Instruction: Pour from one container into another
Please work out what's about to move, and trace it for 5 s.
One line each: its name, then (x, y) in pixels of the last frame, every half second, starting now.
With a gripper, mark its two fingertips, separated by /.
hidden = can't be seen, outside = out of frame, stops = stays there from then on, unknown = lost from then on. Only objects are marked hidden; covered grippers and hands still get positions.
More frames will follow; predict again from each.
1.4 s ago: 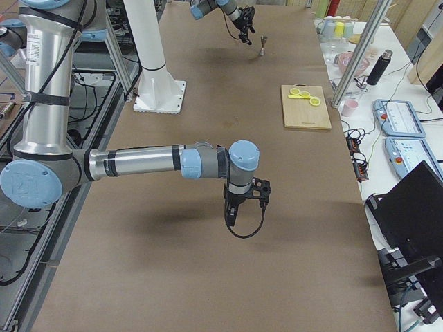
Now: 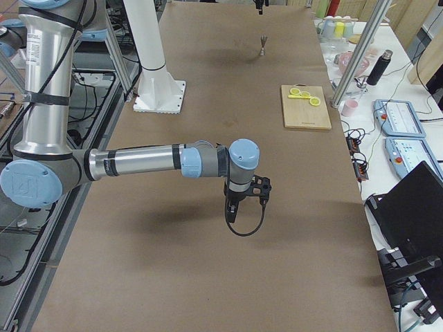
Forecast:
robot's left gripper: (264, 4)/(259, 12) outside/(252, 2) outside outside stops

